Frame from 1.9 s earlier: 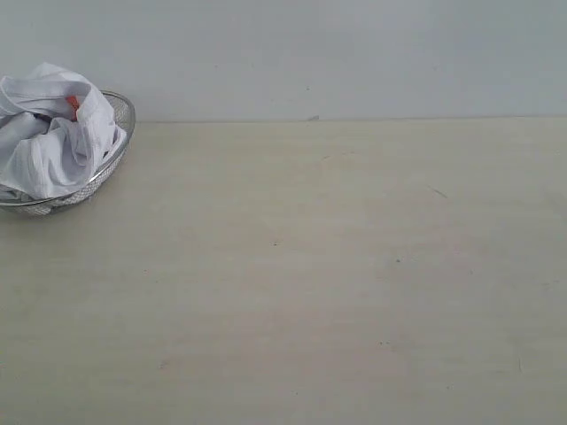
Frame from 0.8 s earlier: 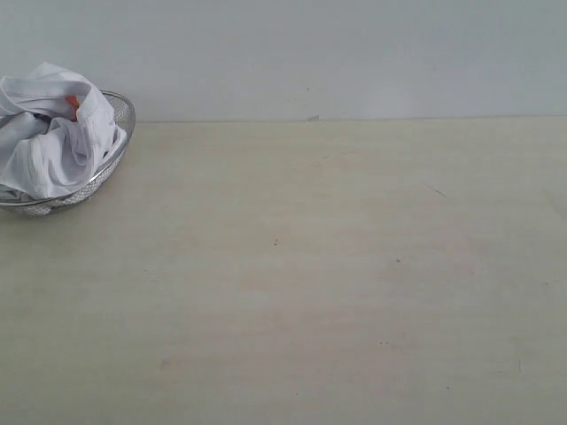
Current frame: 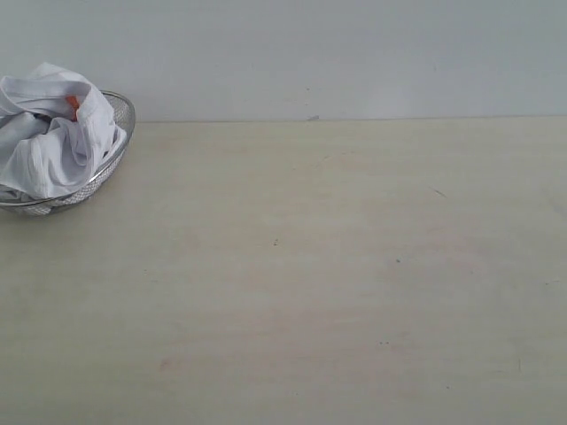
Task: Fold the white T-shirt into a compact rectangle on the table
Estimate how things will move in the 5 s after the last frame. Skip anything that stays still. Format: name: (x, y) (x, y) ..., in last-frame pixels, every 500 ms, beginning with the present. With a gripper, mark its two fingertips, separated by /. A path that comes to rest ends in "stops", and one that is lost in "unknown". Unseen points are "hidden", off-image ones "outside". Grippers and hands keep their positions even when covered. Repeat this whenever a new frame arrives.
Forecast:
white T-shirt: (51, 137) (51, 137) (51, 137) (52, 138) (53, 138) (55, 139) (54, 132) (54, 125) (59, 123) (65, 116) (66, 105)
robot's left gripper: outside outside outside outside outside/(4, 116) (1, 121)/(10, 126) (17, 51)/(20, 52) (23, 46)/(26, 47) (67, 52)/(70, 53) (79, 1)/(82, 2) outside
robot's right gripper: outside outside outside outside outside outside (459, 109)/(460, 109) (452, 49)/(453, 49) (358, 94)/(359, 94) (233, 111)/(254, 99) (85, 123)/(145, 96)

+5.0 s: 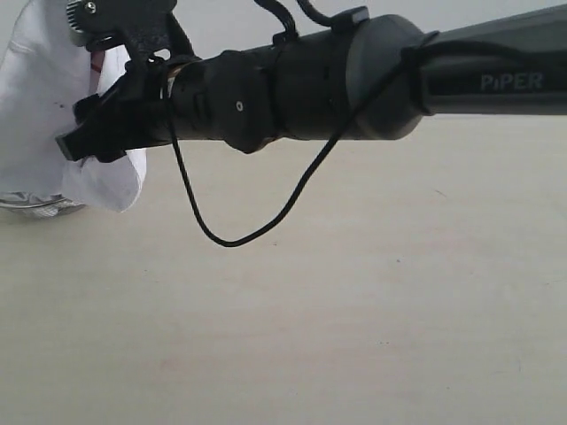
white T-shirt: (66, 105) (69, 99) (76, 93) (96, 92) (137, 99) (209, 73) (366, 102) (478, 170) (387, 182) (379, 206) (372, 230)
wire mesh basket: (55, 153) (64, 155) (73, 156) (79, 158) (83, 163) (120, 176) (155, 187) (174, 191) (164, 191) (140, 190) (116, 189)
robot's left gripper: outside outside outside outside outside outside outside outside (161, 116)/(163, 116) (153, 177)/(155, 178) (99, 165)/(102, 165)
robot's right gripper: (85, 123)/(145, 96) (80, 132)/(141, 104) (158, 106)/(162, 104) outside (197, 12)/(197, 12) outside outside outside outside (378, 68)/(379, 67) (352, 74)/(353, 73)

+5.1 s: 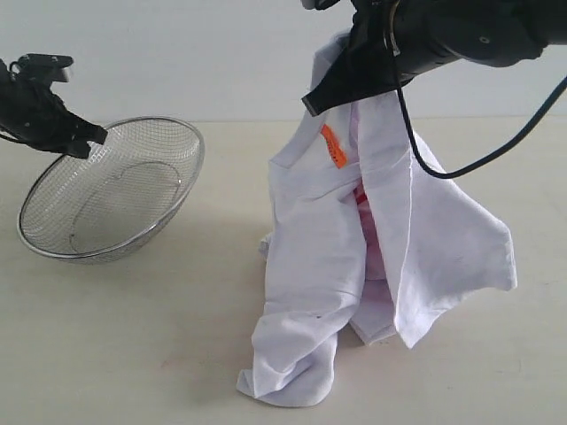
white T-shirt: (370, 235) (369, 236) (370, 235) (377, 224) (377, 217) (377, 210) (375, 203) (373, 199) (370, 199) (368, 219) (368, 219)
wire mesh basket: (112, 189) (101, 185) (92, 182) stops
robot's left gripper: (86, 155)/(88, 155) (82, 151)/(85, 151) (70, 117)/(73, 117) (210, 101)/(212, 102) (236, 126)/(238, 127) (235, 133)/(237, 133) (233, 141)/(235, 142) (233, 141)/(235, 142) (232, 143)/(235, 144) (261, 170)/(264, 170) (303, 175)/(309, 175)
robot's right gripper: (350, 73)/(351, 72) (342, 82)/(343, 82) (343, 82)/(343, 82) (388, 78)/(389, 78) (388, 69)/(389, 69) (380, 42)/(437, 15) (409, 33)/outside outside (381, 28)/(399, 15) (366, 145)/(426, 113) (375, 135)/(418, 112)

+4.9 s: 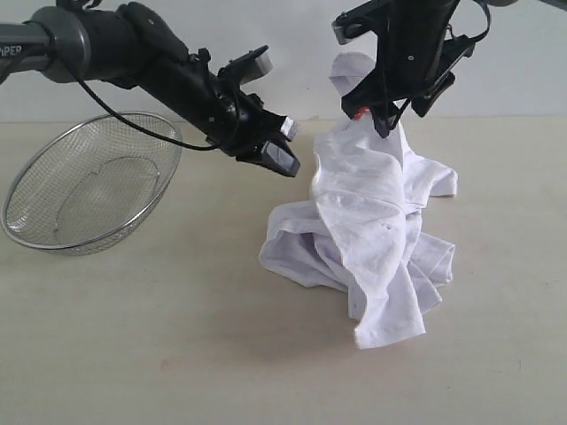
white T-shirt: (368, 219) (368, 219) (368, 219) (359, 211) (354, 209) (353, 212) (353, 212) (348, 209) (321, 192) (317, 183) (322, 190)
robot's left gripper: (298, 171)/(300, 171) (309, 175)/(332, 168) (325, 183)/(346, 169) (336, 177)/(338, 175) (211, 83)/(212, 82) (245, 131)/(258, 125) (262, 199)/(295, 185) (296, 164)/(298, 163) (217, 100)/(219, 100) (210, 48)/(212, 48) (182, 48)/(216, 51)
robot's right gripper: (378, 133)/(415, 114) (376, 135)/(421, 111) (379, 134)/(423, 109) (385, 132)/(429, 106) (404, 121)/(409, 118) (399, 136)/(400, 136) (398, 137)/(398, 137) (398, 137)/(398, 137) (398, 137)/(398, 137) (395, 139)/(395, 138) (393, 110)/(394, 109)

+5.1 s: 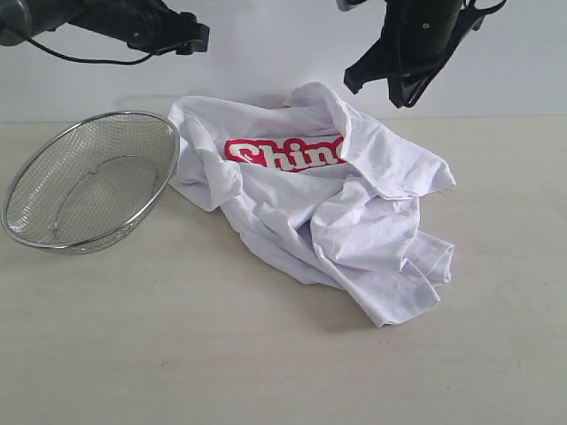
white T-shirt: (323, 192) (323, 192) (323, 192) (323, 192) (323, 192) (320, 197) (307, 225) (285, 265) (269, 276) (274, 274) (285, 267)
robot's left gripper: (173, 39)/(208, 42) (197, 42)/(199, 42) (220, 199)/(222, 199) (286, 247)/(288, 248) (299, 256)/(301, 257) (304, 284)/(306, 285) (257, 332)/(259, 333) (163, 401)/(165, 403) (147, 387)/(149, 389) (129, 375)/(131, 376) (109, 357)/(111, 358)
robot's right gripper: (395, 101)/(396, 101) (423, 193)/(424, 193) (426, 279)/(427, 279) (402, 280)/(403, 280) (397, 299)/(398, 299) (433, 296)/(434, 296) (453, 281)/(454, 281) (421, 287)/(422, 287) (324, 317)/(325, 317) (374, 306)/(374, 306) (479, 261)/(479, 261)

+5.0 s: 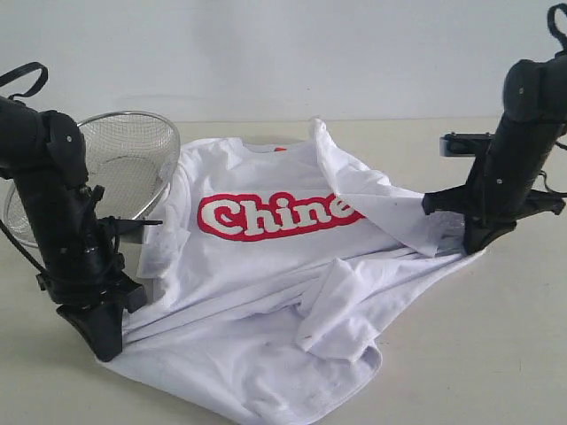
white T-shirt: (285, 267) (307, 265) (315, 264) (315, 264) (315, 265) (319, 281) (324, 299) stops
robot's left gripper: (109, 357)/(111, 358) (153, 240)/(155, 240) (252, 334)/(254, 335) (266, 360)/(268, 362) (247, 380)/(250, 382) (201, 418)/(204, 419) (145, 374)/(147, 375) (219, 257)/(222, 258) (241, 267)/(243, 268) (241, 256)/(243, 257) (235, 250)/(237, 251)
robot's right gripper: (479, 261)/(479, 261) (487, 186)/(488, 186) (407, 243)/(408, 243) (403, 301)/(404, 301) (402, 335)/(403, 335) (442, 355)/(443, 354) (549, 365)/(550, 365) (429, 171)/(430, 170) (335, 154)/(368, 137) (344, 178)/(368, 160) (365, 149)/(366, 148)

